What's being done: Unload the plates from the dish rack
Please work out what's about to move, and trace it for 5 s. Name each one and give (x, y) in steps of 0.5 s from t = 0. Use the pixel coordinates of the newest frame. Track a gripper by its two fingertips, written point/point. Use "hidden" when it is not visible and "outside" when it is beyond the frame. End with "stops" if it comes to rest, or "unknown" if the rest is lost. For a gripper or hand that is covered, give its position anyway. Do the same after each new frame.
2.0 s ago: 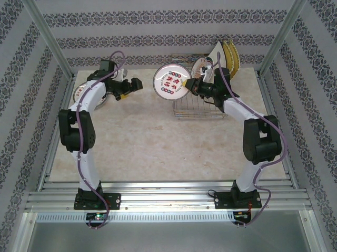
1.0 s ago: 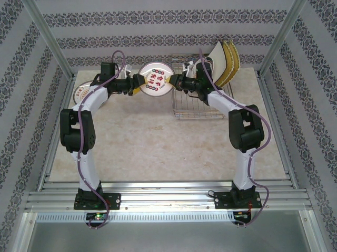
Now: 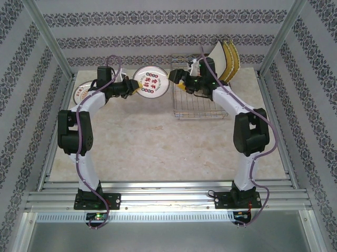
white plate with red characters: (151, 82) (132, 85) (113, 88) (94, 91) (91, 94) (88, 97) (86, 97) (86, 97) (88, 97) (90, 96) (91, 94)
robot's left gripper: (141, 86)/(141, 86) (131, 85)/(131, 85) (116, 89)/(116, 88) (88, 99)/(89, 99) (82, 104)/(82, 104) (82, 106)/(82, 105) (82, 105)/(82, 104) (82, 108)/(83, 105) (79, 111)/(84, 105) (77, 105)/(83, 99) (82, 108)/(89, 102)
robot's right gripper: (169, 77)/(178, 85) (192, 82)/(209, 85) (210, 91)/(229, 92) (211, 93)/(230, 93) (209, 94)/(228, 93) (208, 94)/(227, 93) (207, 94)/(226, 93) stops

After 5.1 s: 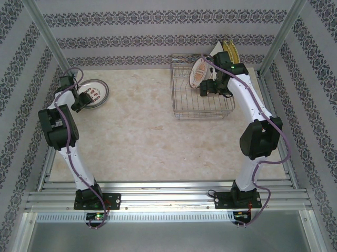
white plate with orange sunburst: (199, 72) (199, 72) (199, 72) (199, 72) (199, 72) (200, 71) (199, 58) (193, 61) (184, 68) (176, 73) (173, 75)
robot's left gripper: (82, 107)/(89, 102) (77, 100)/(94, 93) (98, 90)/(116, 88) (100, 93)/(119, 92) (101, 92)/(119, 92) (101, 93)/(119, 92) (101, 93)/(119, 92) (101, 93)/(119, 92) (102, 93)/(120, 92) (103, 93)/(121, 92) (122, 96)/(137, 92)
robot's right gripper: (205, 93)/(224, 92) (204, 87)/(223, 86) (194, 70)/(211, 69) (196, 72)/(208, 72) (198, 69)/(202, 69) (202, 69)/(202, 69) (206, 54)/(207, 54) (206, 54)/(206, 54) (195, 68)/(195, 69) (189, 74)/(189, 74) (186, 77)/(186, 77)

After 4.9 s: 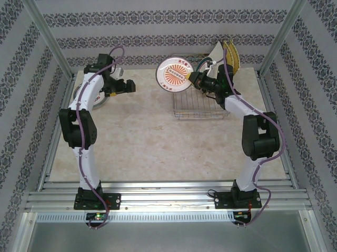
white plate with orange sunburst: (175, 75) (163, 77) (155, 78) (153, 79) (138, 83) (126, 84) (103, 89) (88, 92) (88, 95) (87, 98) (87, 98)
robot's left gripper: (117, 94)/(133, 91) (136, 86)/(145, 81) (141, 83)/(144, 82) (142, 82)/(142, 82) (128, 87)/(129, 87) (116, 89)/(116, 89) (93, 96)/(93, 96) (81, 100)/(81, 100) (82, 105)/(82, 104) stops
robot's right gripper: (187, 76)/(187, 77) (176, 81)/(177, 81) (165, 78)/(165, 78) (162, 76)/(170, 83) (196, 79)/(215, 81) (215, 92)/(235, 93) (215, 93)/(235, 93) (214, 93)/(234, 93) (214, 94)/(233, 95) stops

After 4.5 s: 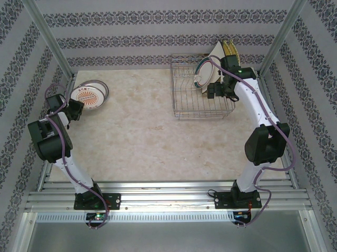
robot's left gripper: (82, 105)/(83, 105) (81, 105)/(81, 104) (80, 106)/(82, 103) (78, 109)/(82, 101) (75, 110)/(81, 100) (76, 106)/(83, 96) (77, 105)/(87, 94) (76, 105)/(87, 94) (79, 104)/(91, 94) (82, 102)/(94, 92) (81, 95)/(98, 89)

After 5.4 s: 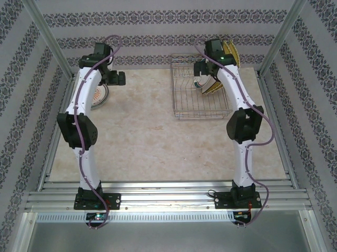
white plate with green and red rim: (204, 72) (204, 72) (203, 72) (203, 72) (202, 66) (201, 55) (193, 56) (181, 70) (175, 76) (165, 79) (160, 80)
robot's left gripper: (101, 83)/(120, 83) (102, 88)/(121, 88) (103, 90)/(121, 90) (103, 92)/(121, 92) (103, 92)/(121, 92) (104, 93)/(122, 93) (104, 92)/(122, 92) (104, 92)/(123, 92) (123, 91)/(138, 87) (146, 84)/(151, 76) (149, 82)/(149, 82)
robot's right gripper: (200, 71)/(218, 70) (198, 66)/(216, 67) (201, 67)/(211, 69) (205, 68)/(206, 68) (206, 66)/(207, 66) (205, 47)/(206, 47) (199, 57)/(200, 57) (188, 77)/(188, 78) (185, 76)/(185, 76) (174, 80)/(174, 80) (170, 78)/(170, 79)

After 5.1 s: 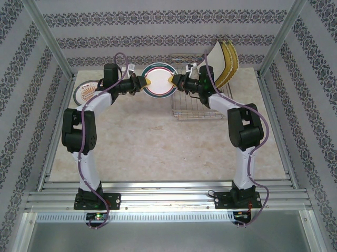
white plate with green and red rim: (160, 80) (153, 80) (126, 79) (110, 80) (101, 85) (93, 90) (88, 93) (87, 94) (90, 94) stops
robot's left gripper: (149, 83)/(149, 82) (142, 82)/(142, 82) (116, 84)/(117, 84) (96, 88)/(96, 87) (84, 95)/(85, 95) (83, 99)/(83, 98) (82, 98)/(82, 97) (79, 102)/(81, 97) (75, 104)/(82, 97) (75, 106)/(87, 98) (96, 82)/(115, 80)
robot's right gripper: (170, 79)/(170, 80) (172, 72)/(184, 79) (198, 85)/(216, 85) (203, 91)/(222, 90) (203, 92)/(222, 91) (203, 93)/(222, 92) (203, 94)/(222, 92) (203, 94)/(222, 92) (203, 94)/(222, 92) (203, 94)/(222, 92) (207, 62)/(227, 62)

